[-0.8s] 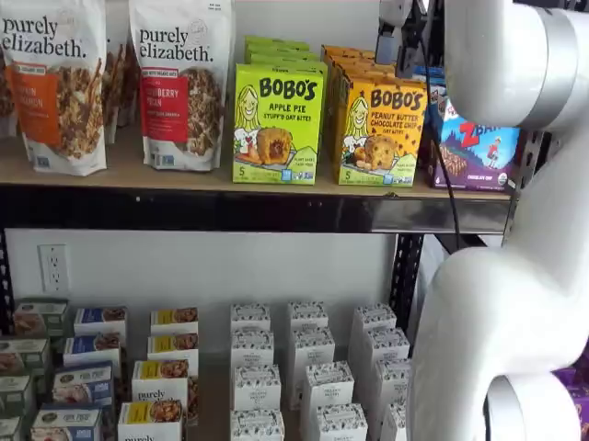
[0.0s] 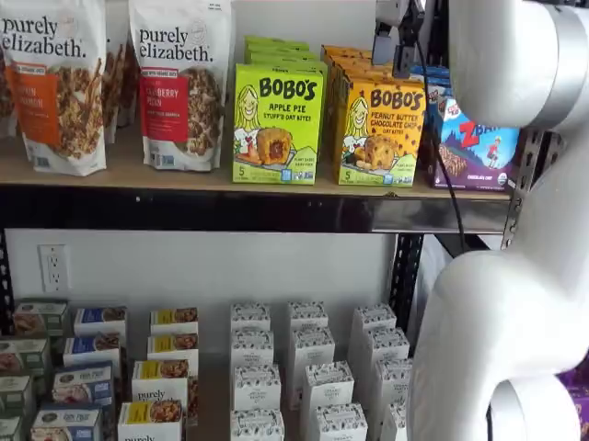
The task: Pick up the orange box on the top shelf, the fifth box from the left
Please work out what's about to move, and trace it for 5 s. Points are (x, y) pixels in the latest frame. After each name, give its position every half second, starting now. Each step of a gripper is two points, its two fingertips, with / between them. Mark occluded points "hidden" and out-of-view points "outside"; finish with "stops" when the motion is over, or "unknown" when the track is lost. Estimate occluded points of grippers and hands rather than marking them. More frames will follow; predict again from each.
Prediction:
robot gripper: (400, 78)/(380, 64) (399, 83)/(379, 70) (400, 91)/(380, 75) (401, 99)/(382, 80) (400, 107)/(380, 88) (399, 111)/(380, 92) (397, 113)/(382, 95) (396, 114)/(384, 98) (395, 116)/(386, 101) (397, 112)/(387, 98) (398, 109)/(389, 95)

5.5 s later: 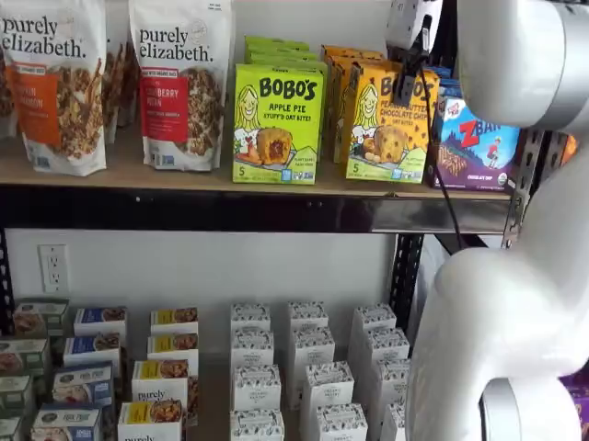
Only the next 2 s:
orange Bobo's peanut butter chocolate chip box: (389, 121) (407, 115) (424, 115) (435, 145) (431, 179)
robot gripper: (400, 106)/(391, 92) (420, 98)/(410, 85) (440, 98)/(429, 84) (453, 127)/(441, 112) (448, 163)/(438, 145)

